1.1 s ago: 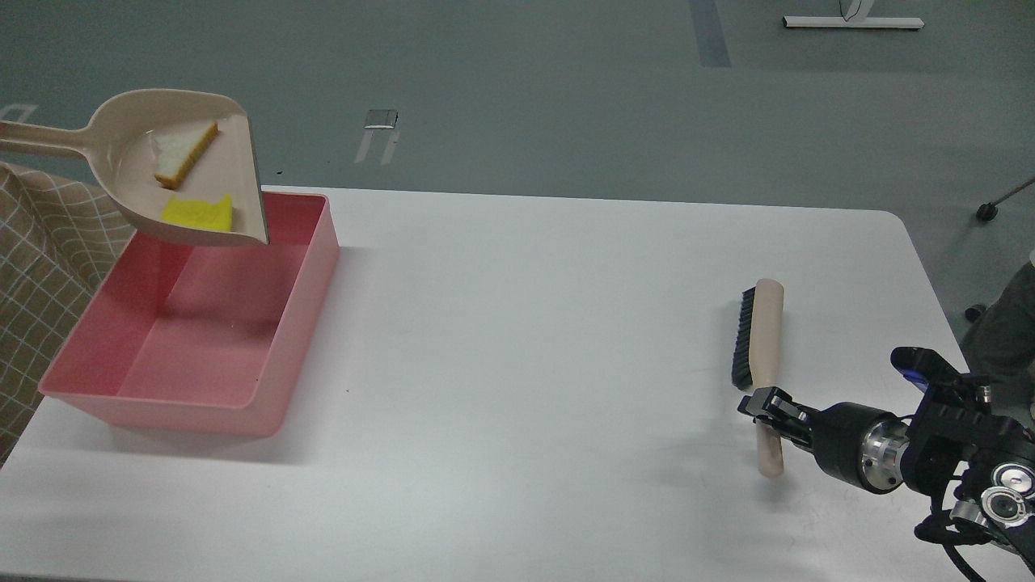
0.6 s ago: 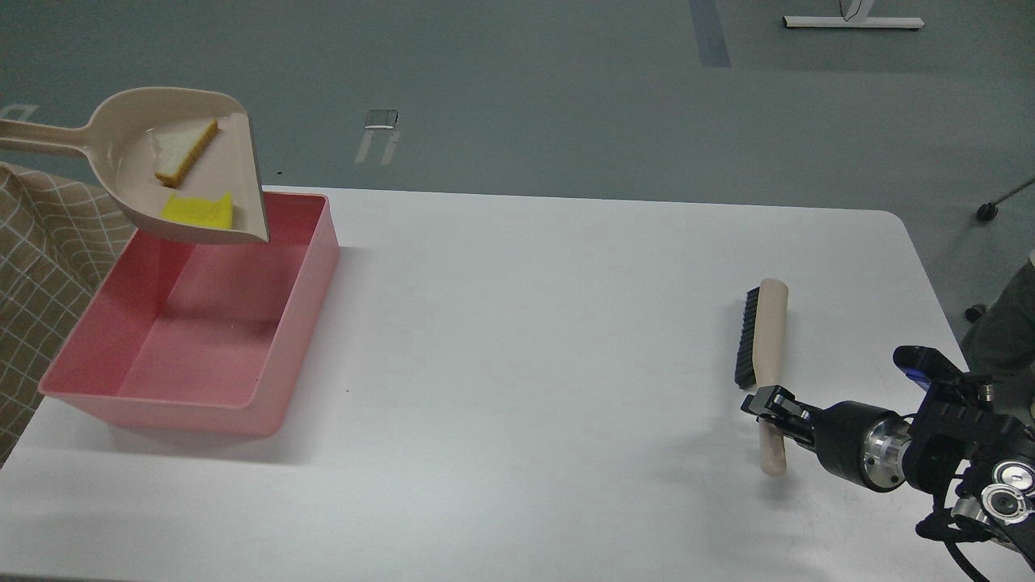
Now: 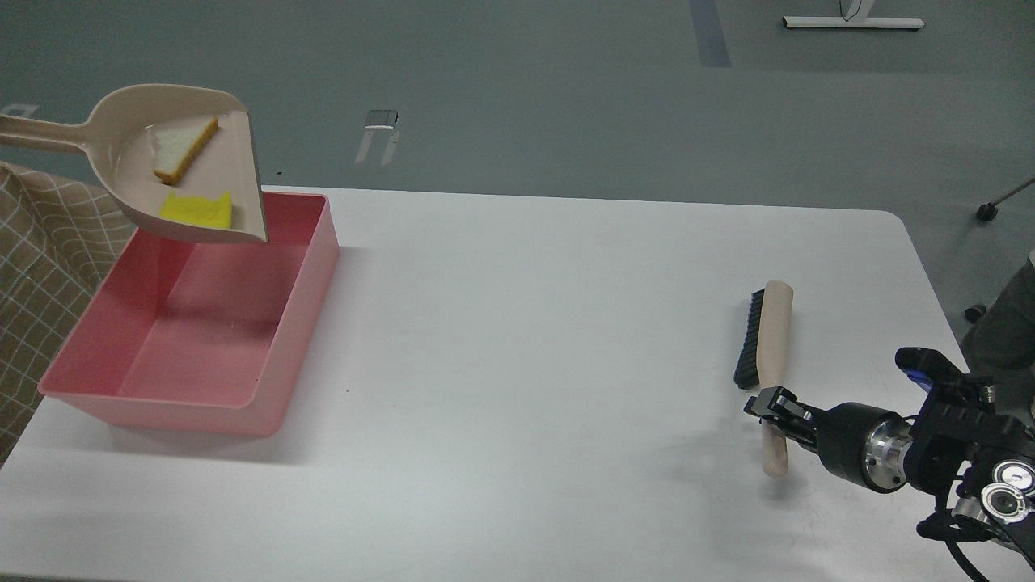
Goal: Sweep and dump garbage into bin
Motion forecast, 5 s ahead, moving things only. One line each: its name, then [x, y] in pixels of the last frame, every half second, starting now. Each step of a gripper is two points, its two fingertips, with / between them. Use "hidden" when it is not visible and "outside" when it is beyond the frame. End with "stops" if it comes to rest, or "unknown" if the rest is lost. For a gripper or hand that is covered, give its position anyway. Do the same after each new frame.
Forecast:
beige dustpan: [163, 158] [131, 178] [104, 200] [86, 202] [92, 200] [80, 163] [151, 124] [280, 104] [460, 189] [499, 260] [537, 288]
beige hand brush with black bristles: [770, 364] [773, 364] [778, 360] [783, 358] [785, 354] [786, 354] [786, 353] [784, 344] [791, 325] [793, 310] [796, 303]
triangular bread slice: [181, 147] [152, 166] [131, 188] [121, 195] [172, 225] [234, 262] [247, 270] stops
yellow and green sponge piece: [196, 210] [180, 233] [167, 261] [207, 286] [262, 314] stops
robot's left gripper: outside outside outside outside outside outside outside [151, 34]/[151, 34] [317, 109]/[317, 109] [379, 174]/[379, 174] [416, 215]/[416, 215]
robot's right gripper: [752, 406]/[756, 410] [755, 405]/[760, 409] [759, 402]/[763, 405] [764, 396]/[768, 400] [765, 396]/[770, 399] [766, 394]/[771, 398] [764, 391]/[768, 395] [762, 383]/[767, 387] [770, 365]/[774, 369] [769, 351]/[774, 355] [775, 340]/[780, 345]

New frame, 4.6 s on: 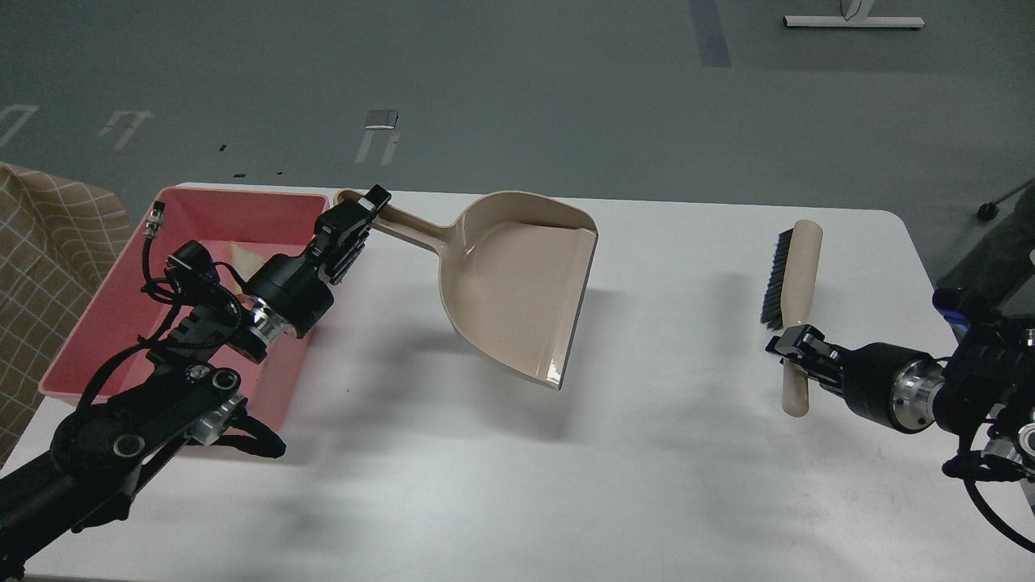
beige dustpan: [501, 278] [552, 292] [611, 320] [614, 338] [607, 342] [598, 337] [599, 342] stops
beige hand brush with black bristles: [794, 304] [797, 303] [799, 302] [800, 302] [800, 318] [796, 340] stops
robot's left gripper: [379, 189]/[379, 189] [429, 216]/[429, 216] [495, 242]/[495, 242] [511, 264]/[510, 266] [489, 261]/[487, 264] [495, 256]/[491, 265] [512, 247]/[489, 279] [492, 262]/[456, 277] [461, 242]/[423, 252] [413, 7]/[409, 66] outside
robot's right gripper: [774, 345]/[778, 349] [777, 341]/[782, 345] [779, 343]/[784, 348] [778, 342]/[784, 347] [784, 370]/[795, 377] [775, 366]/[811, 391] [781, 351]/[828, 391] [782, 340]/[824, 381] [797, 322]/[837, 365] [867, 32]/[848, 118] outside

